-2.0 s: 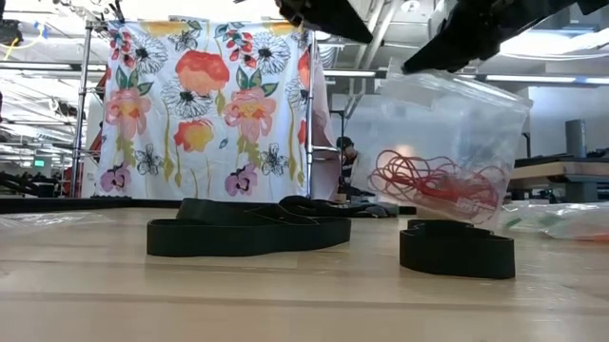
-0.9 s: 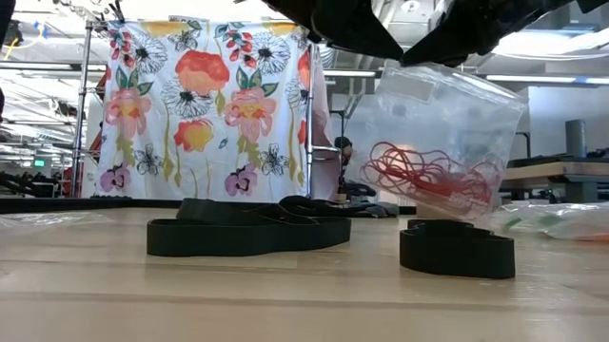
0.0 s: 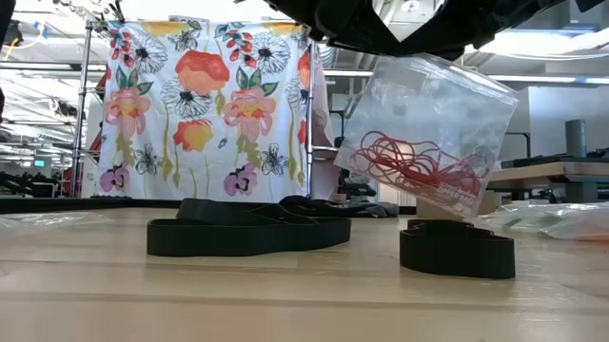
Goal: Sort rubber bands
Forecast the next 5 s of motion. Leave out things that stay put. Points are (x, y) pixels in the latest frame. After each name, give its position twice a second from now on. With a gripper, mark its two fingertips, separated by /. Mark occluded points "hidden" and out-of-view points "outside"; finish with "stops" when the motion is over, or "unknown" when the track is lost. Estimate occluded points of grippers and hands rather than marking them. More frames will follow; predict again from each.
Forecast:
clear zip bag with red rubber bands: (427, 132) (428, 132) (420, 97) (411, 62) (414, 72) (419, 93) (423, 110) stops
robot's left gripper: (393, 50)/(401, 49) (398, 47)/(398, 47) (407, 22)/(407, 22) (350, 1)/(350, 1) (370, 40)/(370, 40) (389, 44)/(389, 44) (390, 39)/(390, 39) stops
robot's right gripper: (398, 50)/(398, 51) (399, 50)/(398, 52) (416, 11)/(412, 14) (467, 15)/(465, 21) outside (422, 7)/(411, 29) (400, 22)/(390, 42) (395, 32)/(390, 43) (395, 27)/(390, 37) (388, 34)/(384, 44) (390, 32)/(387, 40)

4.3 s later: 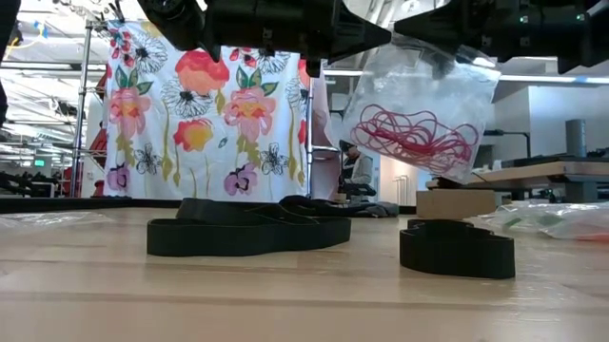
clear zip bag with red rubber bands: (420, 108) (422, 111) (423, 113) (425, 115) (424, 114) (428, 116) stops
robot's left gripper: (391, 35)/(391, 35) (390, 38)/(390, 38) (390, 38)/(390, 38) (389, 41)/(389, 41) (376, 32)/(376, 32) (370, 27)/(370, 27) (366, 31)/(374, 27) (373, 25)/(381, 10) (386, 43)/(398, 34) (388, 44)/(395, 37) (391, 40)/(391, 40)
robot's right gripper: (394, 28)/(390, 39) (388, 28)/(385, 36) (390, 33)/(387, 40) (389, 37)/(389, 39) (390, 37)/(390, 38) (395, 39)/(394, 40) stops

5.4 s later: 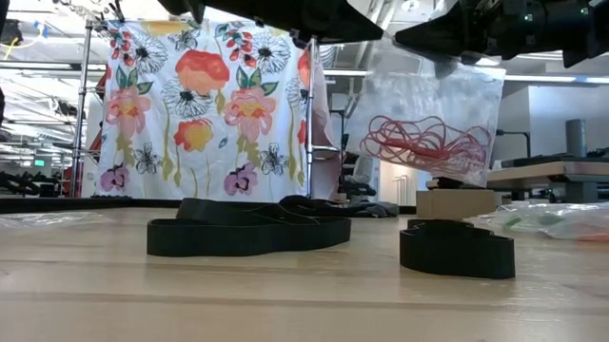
clear zip bag with red rubber bands: (427, 114) (428, 117) (429, 119) (428, 119) (428, 119) (426, 118) (410, 119) (402, 116) stops
robot's left gripper: (382, 30)/(382, 30) (374, 28)/(374, 28) (372, 30)/(380, 27) (384, 40)/(400, 32) (388, 41)/(392, 39) (384, 45)/(384, 45) (362, 34)/(363, 34) (324, 13)/(324, 13) (348, 31)/(352, 32) (366, 51)/(383, 47) (377, 43)/(393, 39)

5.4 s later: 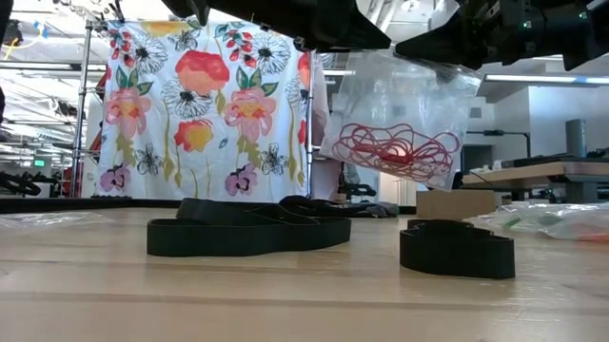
clear zip bag with red rubber bands: (402, 115) (399, 113) (378, 104) (353, 93) (330, 84) (340, 86) (359, 91) (378, 96) (379, 97) (434, 84) (488, 111)
robot's left gripper: (379, 45)/(389, 42) (381, 46)/(381, 46) (362, 30)/(362, 30) (333, 20)/(333, 20) (310, 10)/(310, 10) (319, 6)/(319, 6) (347, 20)/(347, 20) (355, 20)/(355, 20) (356, 18)/(356, 18) (352, 29)/(361, 19) (353, 28)/(363, 17)
robot's right gripper: (396, 50)/(395, 51) (396, 49)/(395, 51) (395, 47)/(395, 49) (396, 49)/(395, 51) (396, 50)/(395, 52) (401, 27)/(395, 38) (398, 34)/(392, 49) (393, 40)/(388, 50) (390, 46)/(390, 47) (433, 54)/(433, 54) outside

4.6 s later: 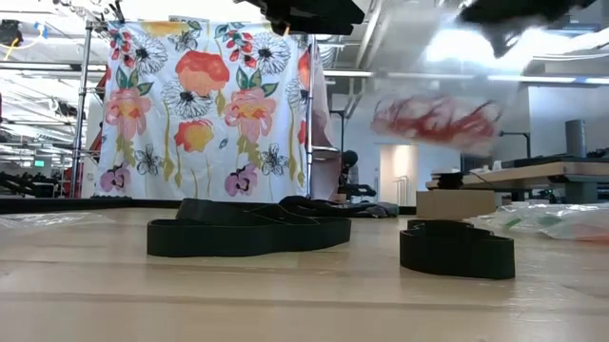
clear zip bag with red rubber bands: (447, 81) (499, 119) (550, 157) (601, 195) (596, 208) (592, 220) stops
empty clear zip bag: (40, 224) (40, 224) (40, 224) (40, 224) (40, 224) (40, 224) (40, 224) (43, 224) (169, 148) (324, 107) (364, 84)
robot's left gripper: (353, 28)/(362, 17) (354, 26)/(364, 14) (352, 34)/(363, 24) (352, 35)/(363, 25) (336, 44)/(344, 38) (171, 120)/(166, 113) (74, 193)/(61, 196) (47, 231)/(31, 243) (230, 119)/(230, 119) (335, 28)/(335, 28) outside
robot's right gripper: (456, 25)/(455, 25) outside outside outside outside/(592, 130) (480, 96)/(469, 101) (463, 111)/(453, 112) (449, 115)/(439, 115) (399, 86)/(397, 87) (380, 50)/(377, 64) (419, 23)/(393, 28)

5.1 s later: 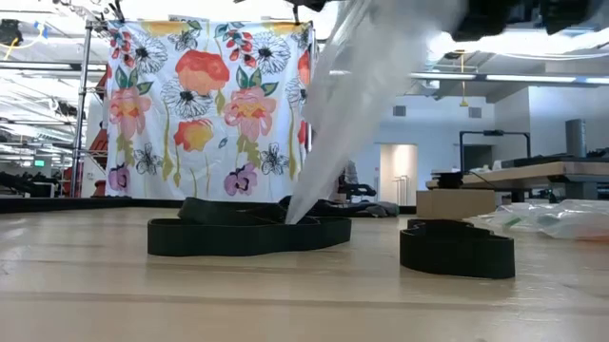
empty clear zip bag: (366, 76) (350, 84) (366, 87) (362, 91) (337, 95) (347, 95) (347, 97) (348, 99) (369, 104) (380, 101) (485, 103)
robot's left gripper: outside outside (354, 17)/(354, 17) (360, 35)/(360, 35) (355, 36)/(355, 36) (366, 30)/(366, 30) (383, 4)/(383, 4) (367, 30)/(367, 30) (348, 19)/(348, 19) (357, 12)/(357, 12) (399, 12)/(399, 12)
robot's right gripper: (401, 14)/(379, 19) (377, 7)/(367, 9) (385, 54)/(385, 54) (410, 79)/(407, 79) (389, 82)/(387, 82) (396, 50)/(378, 49) (396, 10)/(375, 16) (402, 62)/(401, 62) (448, 88)/(448, 88) (434, 44)/(433, 44) (453, 1)/(453, 1)

